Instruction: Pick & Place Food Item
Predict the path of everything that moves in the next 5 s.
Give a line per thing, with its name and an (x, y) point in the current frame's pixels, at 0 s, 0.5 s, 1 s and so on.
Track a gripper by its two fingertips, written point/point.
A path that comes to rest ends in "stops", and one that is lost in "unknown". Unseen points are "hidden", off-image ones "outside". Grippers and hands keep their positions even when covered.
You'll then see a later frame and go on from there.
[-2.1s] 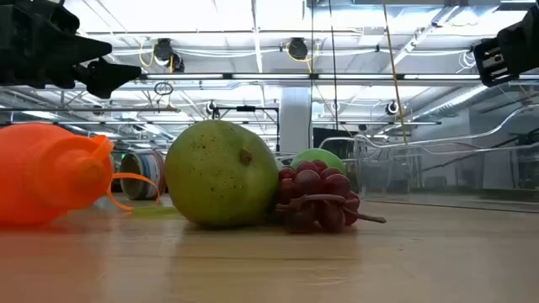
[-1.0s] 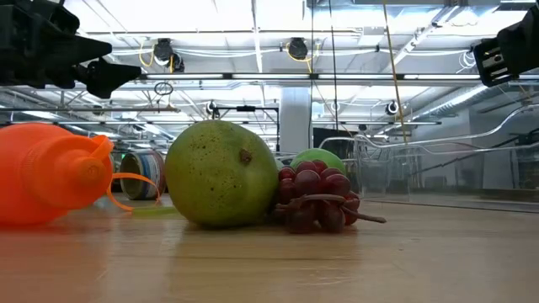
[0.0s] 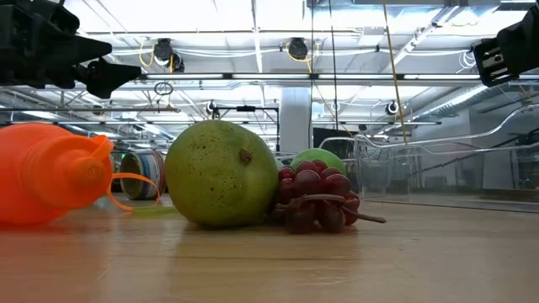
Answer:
robot's left gripper: (140, 70)/(110, 50) (140, 70)/(110, 50) (140, 70)/(110, 50) (140, 70)/(110, 50) (140, 70)/(110, 50) (137, 40)/outside (141, 51)/(119, 9) (117, 123)/(103, 109) (98, 161)/(82, 157) (88, 171)/(78, 169) (118, 151)/(113, 148)

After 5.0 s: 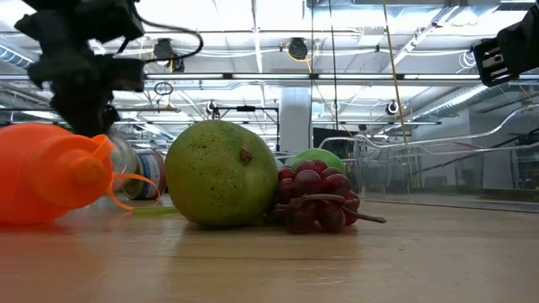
silver can with pale label: (104, 160) (210, 46) (261, 23) (299, 44) (347, 40) (381, 32) (380, 44) (383, 56) (416, 72) (515, 127) (527, 164)
robot's left gripper: (114, 156)/(109, 153) (218, 41)/(211, 33) (261, 21)/(256, 11) (295, 51)/(294, 43) (339, 42)/(338, 34) (375, 43)/(377, 36) (370, 49)/(373, 43) (371, 56)/(375, 46) (318, 69)/(322, 56) (315, 77)/(321, 67) (314, 78)/(320, 70)
robot's right gripper: outside outside outside outside outside/(427, 26) (417, 43)/(404, 60) (401, 35)/(388, 53) (388, 55)/(384, 62) (445, 66)/(439, 78) outside outside

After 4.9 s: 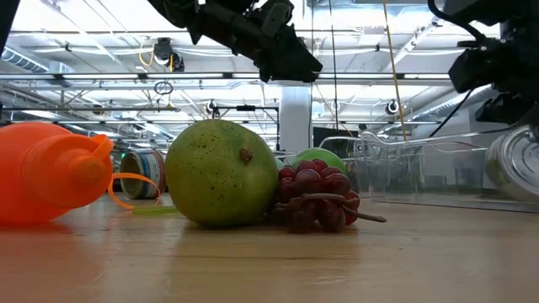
silver can with pale label: (526, 164) (528, 167) (532, 183) (535, 191) stops
can with blue label: (142, 175) (142, 175) (142, 175) (142, 175) (142, 175) (142, 175) (142, 175) (142, 175) (147, 166) (156, 151) (164, 135)
robot's left gripper: (314, 77)/(320, 70) (313, 80)/(318, 73) (313, 81)/(318, 74) (302, 79)/(307, 71) (234, 115)/(240, 109) (215, 96)/(219, 91) (186, 98)/(191, 102) (169, 121)/(148, 130) (159, 148)/(131, 158) (155, 163)/(133, 171) (165, 135)/(155, 142)
robot's right gripper: outside outside/(514, 150) (506, 136)/(476, 139) (454, 132)/(439, 126) (390, 51)/(386, 55) (389, 43)/(385, 48) (388, 41)/(384, 45) (388, 41)/(384, 45) (389, 48)/(384, 51) stops

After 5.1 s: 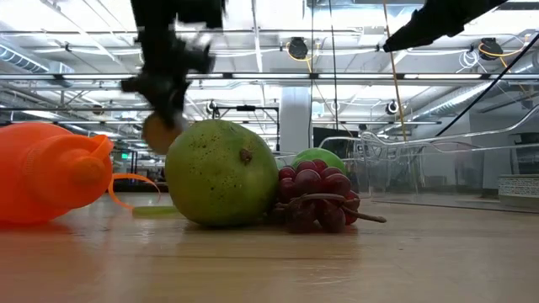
can with blue label: (166, 132) (291, 17) (324, 39) (332, 38) (347, 31) (399, 39) (424, 99) (419, 150) (417, 168) (416, 176) (415, 184)
robot's left gripper: (183, 114)/(176, 122) outside/(291, 1) (315, 26)/(320, 27) (322, 24)/(326, 24) (306, 30)/(321, 29) (276, 33)/(287, 30) (277, 59)/(287, 51) (277, 60)/(287, 51) (277, 60)/(287, 51) (276, 62)/(286, 54) (250, 110)/(266, 101)
robot's right gripper: (387, 45)/(384, 51) (384, 40)/(381, 49) (362, 22)/(356, 26) (338, 41)/(337, 44) (343, 38)/(343, 40) (417, 38)/(408, 32) (436, 103)/(424, 92) (432, 157)/(417, 141) (428, 169)/(401, 134) (416, 124)/(394, 101) outside/(389, 10)

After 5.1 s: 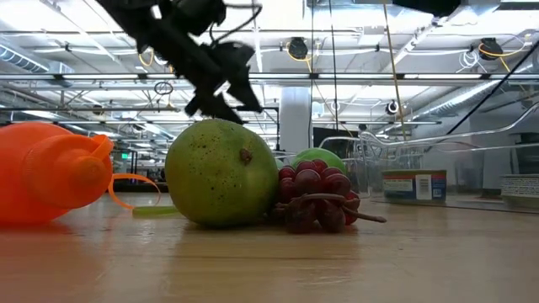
robot's left gripper: (243, 124)/(260, 113) (184, 148)/(205, 140) (169, 159)/(191, 153) (161, 171)/(183, 172) (128, 173)/(151, 178) (99, 176)/(124, 185) (173, 181)/(196, 176) (189, 177)/(209, 169) (182, 177)/(204, 171) (188, 184)/(210, 177) (160, 196)/(183, 195)

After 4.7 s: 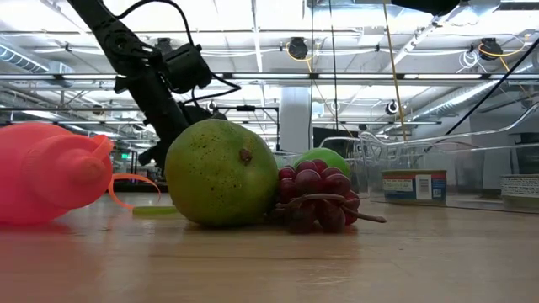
can with gold pull-tab lid: hidden hidden hidden hidden hidden hidden hidden hidden hidden (226, 140) (281, 68)
bright green round fruit: (322, 176) (330, 175) stops
robot's left gripper: (189, 186)/(210, 180) (155, 196)/(178, 196) (163, 179)/(184, 178) (186, 139)/(200, 134) (201, 129)/(200, 136) (207, 142)/(203, 150) (206, 150)/(199, 160) (206, 151)/(200, 161) (207, 169)/(202, 179) (215, 146)/(216, 151) (284, 67)/(287, 59)
robot's right gripper: outside/(389, 1) outside/(389, 1) outside/(389, 2) outside/(389, 2) outside outside outside outside outside outside (385, 3)/(378, 16)

